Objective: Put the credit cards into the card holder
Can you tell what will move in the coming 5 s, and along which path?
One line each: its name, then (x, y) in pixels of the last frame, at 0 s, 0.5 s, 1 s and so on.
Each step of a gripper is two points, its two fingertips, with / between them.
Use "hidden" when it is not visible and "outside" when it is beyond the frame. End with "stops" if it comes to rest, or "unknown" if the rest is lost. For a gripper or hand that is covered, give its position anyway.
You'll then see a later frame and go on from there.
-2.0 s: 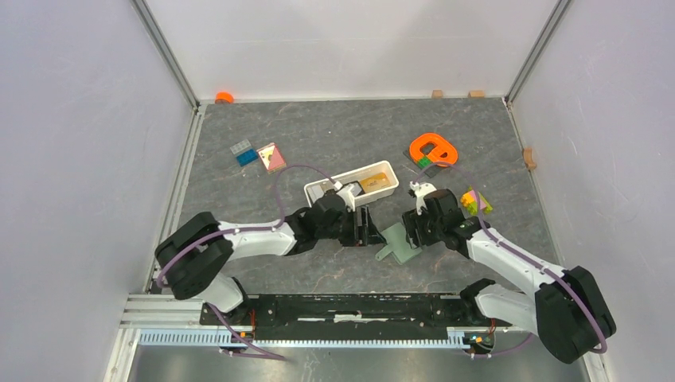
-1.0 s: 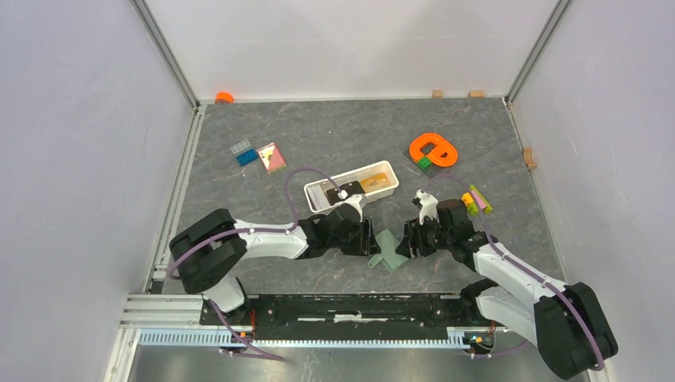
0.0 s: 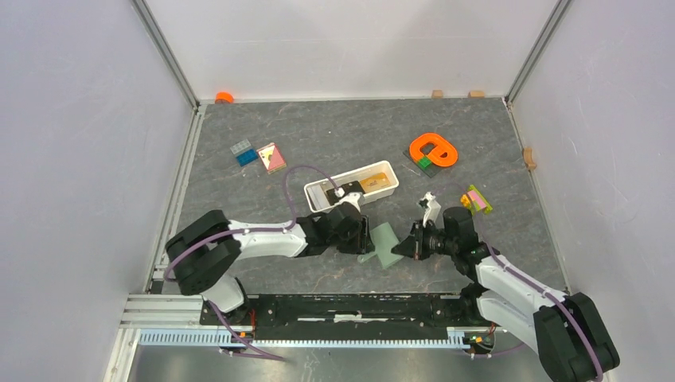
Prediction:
green card holder: (386, 246) (385, 223) (380, 215) (368, 222) (370, 250) (367, 256) stops
robot's left gripper: (362, 246)/(374, 247) (366, 197)/(382, 195) (372, 205)/(389, 201) (376, 214)/(380, 213) (366, 241)/(366, 241) (347, 252)/(359, 248) (342, 254)/(353, 251) stops
robot's right gripper: (394, 249)/(394, 249) (396, 216)/(396, 216) (388, 221)/(388, 221) (385, 227)/(386, 227) (377, 232)/(403, 217) (384, 235)/(404, 224) (379, 239)/(386, 234) (380, 241)/(383, 238) stops

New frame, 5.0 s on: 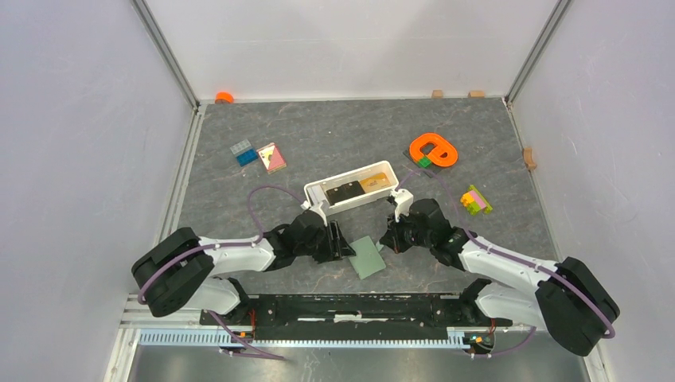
robot's right gripper: (380, 240)/(380, 240) (375, 246)/(375, 246) (375, 251)/(375, 251) (374, 252)/(374, 252) (373, 252)/(373, 252) (373, 253)/(373, 253) (373, 254)/(373, 254) (372, 255)/(372, 255) (369, 259)/(369, 259) stops

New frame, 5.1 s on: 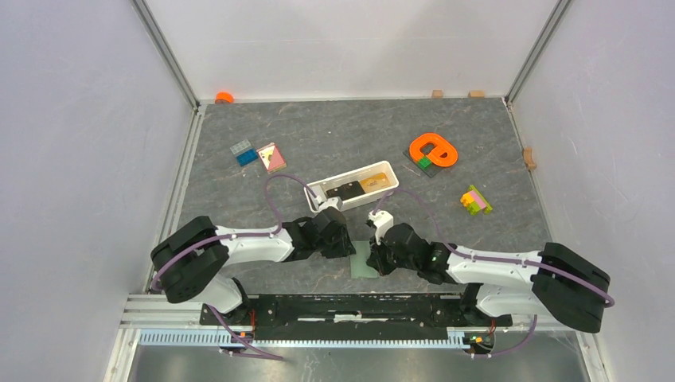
robot's left gripper: (348, 252)/(353, 251) (347, 251)/(352, 251) (347, 251)/(352, 252) (342, 252)/(348, 254) (340, 250)/(346, 251) (340, 248)/(346, 250) (339, 248)/(345, 251) (339, 249)/(344, 251) (338, 247)/(343, 249) (335, 246)/(340, 249) (326, 243)/(336, 246)

